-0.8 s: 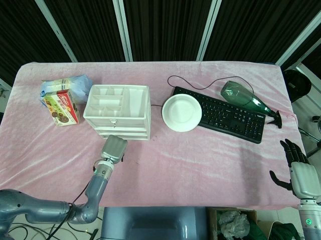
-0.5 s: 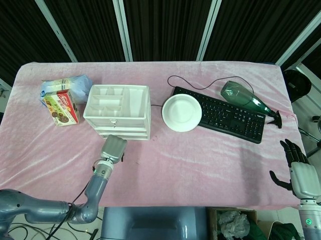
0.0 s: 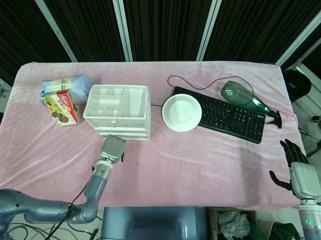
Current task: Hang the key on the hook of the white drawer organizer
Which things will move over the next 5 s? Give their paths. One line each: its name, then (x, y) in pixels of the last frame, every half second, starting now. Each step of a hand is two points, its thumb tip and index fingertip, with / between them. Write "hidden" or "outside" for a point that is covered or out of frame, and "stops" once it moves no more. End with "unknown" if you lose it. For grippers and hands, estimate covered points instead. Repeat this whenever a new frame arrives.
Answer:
left robot hand: (123, 154)/(120, 151) (123, 154)/(121, 151) (124, 152)/(121, 150) (126, 148)/(123, 147) (134, 139)/(130, 139) (139, 135)/(135, 135) (134, 131)/(129, 130) (129, 128)/(124, 127) stops

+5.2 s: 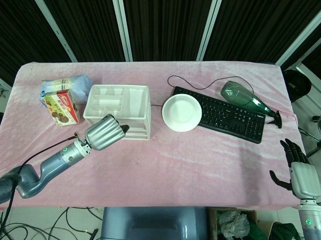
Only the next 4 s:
left robot hand: (128, 127)/(123, 126) (126, 127)/(121, 126) (124, 126)/(118, 125) (122, 126)/(117, 124) (120, 125)/(115, 124) (118, 123)/(113, 123) (117, 123)/(111, 123) (108, 124)/(98, 127) (95, 127)/(83, 130)

